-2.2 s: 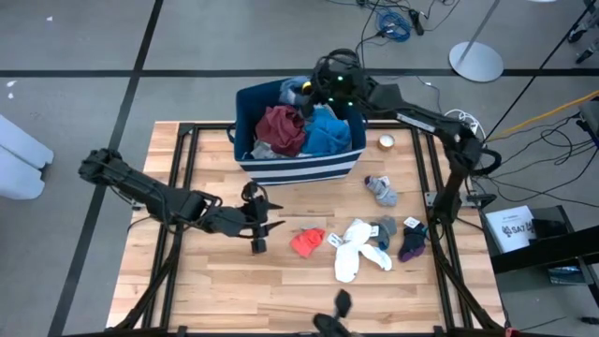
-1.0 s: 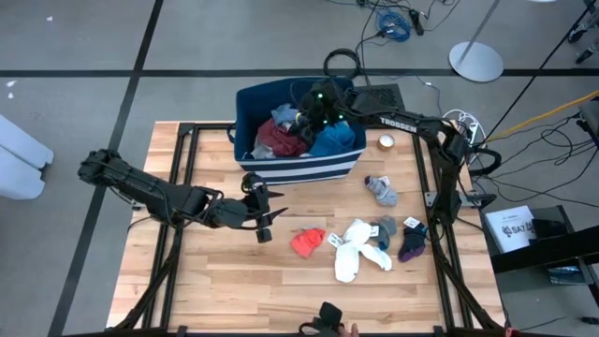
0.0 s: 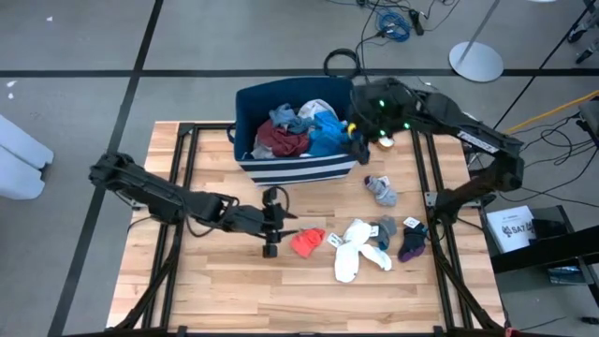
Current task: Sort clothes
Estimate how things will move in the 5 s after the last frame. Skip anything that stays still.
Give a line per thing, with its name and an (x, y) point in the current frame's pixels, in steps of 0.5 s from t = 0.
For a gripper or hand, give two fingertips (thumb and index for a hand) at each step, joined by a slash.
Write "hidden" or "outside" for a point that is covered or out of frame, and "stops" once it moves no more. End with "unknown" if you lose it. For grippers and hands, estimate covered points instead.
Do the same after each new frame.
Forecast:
red socks: (307, 242) (307, 242) (307, 241) (307, 238) (307, 234) (307, 231) (308, 229) (308, 229) (308, 230) (309, 231) (306, 226)
robot's left gripper: (297, 216)/(297, 230) (301, 222)/(302, 234) (299, 229)/(301, 240) (299, 232)/(301, 242) (299, 232)/(299, 233) (300, 221)/(300, 222) (300, 223)/(300, 224) (304, 226)/(304, 228) (305, 226)/(305, 228) (305, 225)/(304, 231) (285, 210)/(286, 221)
robot's right gripper: (335, 150)/(341, 132) (345, 200)/(348, 178) (347, 199)/(354, 173) (339, 210)/(348, 187) (344, 217)/(353, 196) (339, 220)/(347, 199) (318, 232)/(321, 208) (311, 239)/(313, 215) (311, 230)/(312, 221) (312, 227)/(312, 227) (315, 227)/(315, 226)

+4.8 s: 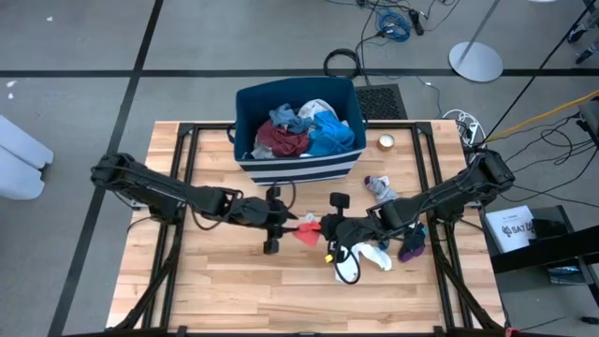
red socks: (309, 232) (295, 208) (284, 142) (275, 131) (267, 137) (262, 142) stops
robot's left gripper: (299, 218)/(298, 229) (264, 194)/(267, 204) (253, 187)/(256, 196) (250, 181)/(253, 190) (251, 182)/(254, 190) (253, 184)/(256, 192) (262, 191)/(264, 199) (289, 207)/(290, 217) (307, 220)/(307, 229) (337, 233)/(337, 243) (351, 239)/(351, 254)
robot's right gripper: (313, 227)/(313, 227) (302, 212)/(302, 211) (291, 132)/(291, 132) (269, 110)/(269, 109) (264, 121)/(265, 117) (268, 117)/(273, 105) (308, 119)/(312, 105) (345, 186)/(345, 171) (371, 242)/(368, 224) (379, 251)/(379, 230) (379, 261)/(381, 241)

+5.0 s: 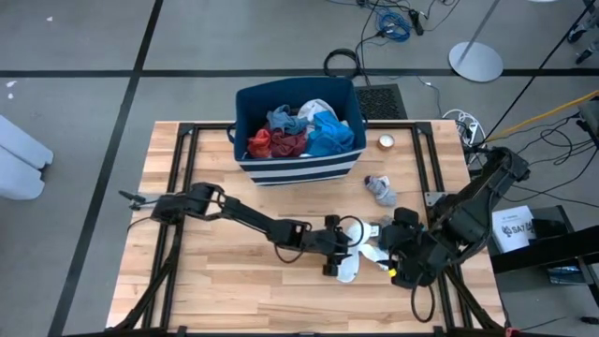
white socks: (357, 250) (357, 250) (357, 250) (357, 250) (355, 249) (349, 246) (337, 251) (328, 248) (323, 253) (321, 253) (316, 222)
robot's left gripper: (351, 239)/(351, 254) (350, 241)/(350, 256) (350, 240)/(349, 255) (347, 238)/(347, 252) (344, 238)/(345, 251) (343, 242)/(343, 243) (337, 244)/(337, 244) (334, 247)/(334, 248) (331, 253)/(331, 254) (329, 255)/(328, 258) (298, 222)/(298, 234)
robot's right gripper: (379, 261)/(381, 241) (381, 269)/(382, 249) (381, 269)/(382, 249) (379, 271)/(381, 251) (377, 274)/(378, 254) (373, 271)/(374, 251) (348, 268)/(350, 248) (338, 262)/(340, 242) (326, 258)/(329, 240) (322, 250)/(322, 248) (329, 243)/(329, 243)

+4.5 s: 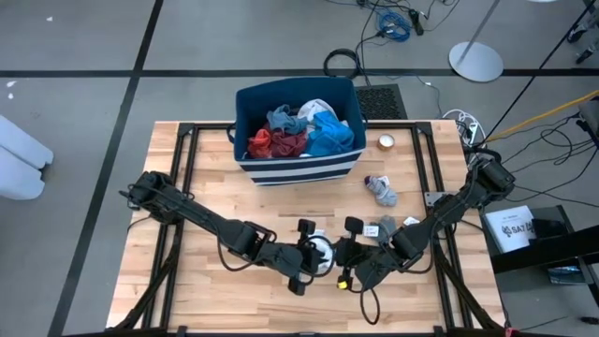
white socks: (321, 253) (316, 222) (311, 191) (311, 134) (315, 86) (316, 106) (318, 110) (320, 109) stops
operator's hand: outside outside outside outside outside outside (368, 314)/(378, 304) (374, 320)/(387, 311) (379, 325)/(393, 316) outside outside
robot's left gripper: (329, 255)/(328, 258) (298, 222)/(298, 234) (267, 195)/(269, 205) stops
robot's right gripper: (322, 250)/(322, 248) (329, 243)/(329, 243) (321, 213)/(321, 213) (314, 122)/(314, 122) (316, 81)/(316, 81) (323, 110)/(323, 110) (325, 116)/(328, 111) (319, 110)/(327, 96) (332, 117)/(342, 102) (331, 185)/(329, 166) (341, 231)/(339, 208)

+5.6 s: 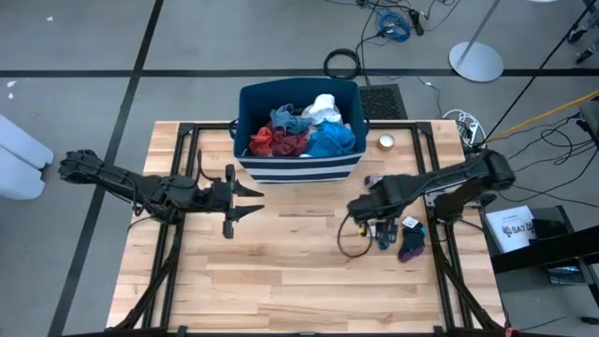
light gray socks with purple trim: (381, 190) hidden hidden (381, 190) (381, 190) (380, 188) (377, 183) (385, 155) (393, 127) (378, 119) (354, 117)
robot's right gripper: (387, 224)/(390, 205) (380, 200)/(388, 185) (384, 194)/(395, 181) (380, 195)/(392, 183) (373, 203)/(384, 192) (374, 194)/(384, 186) (378, 187)/(379, 186) (375, 176)/(376, 175) (385, 139)/(386, 139) (375, 124)/(377, 123) (351, 125)/(352, 124)

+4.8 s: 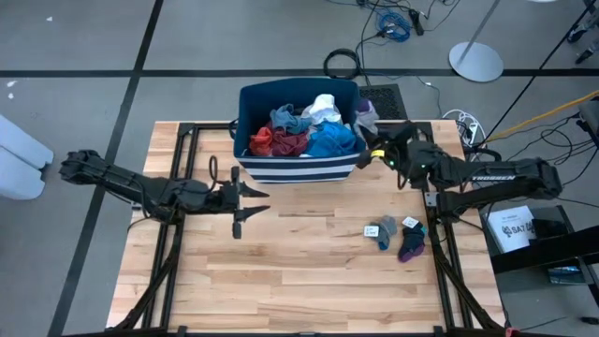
light gray socks with purple trim: (366, 118) (340, 116) (328, 117) (317, 118) stops
robot's left gripper: (270, 195)/(270, 206) (270, 197)/(271, 207) (279, 198)/(280, 209) (281, 202)/(281, 212) (281, 202)/(281, 213) (282, 201)/(282, 212) (284, 193)/(284, 205) (284, 192)/(284, 204) (284, 192)/(284, 204) (283, 197)/(283, 209) (282, 203)/(282, 215)
robot's right gripper: (362, 125)/(363, 124) (337, 125)/(338, 124) (322, 128)/(323, 127) (317, 130)/(324, 122) (326, 119)/(338, 112) (342, 105)/(353, 98) (346, 178)/(350, 168) (366, 218)/(372, 209) (384, 216)/(394, 208) (383, 220)/(393, 212) (387, 226)/(396, 217)

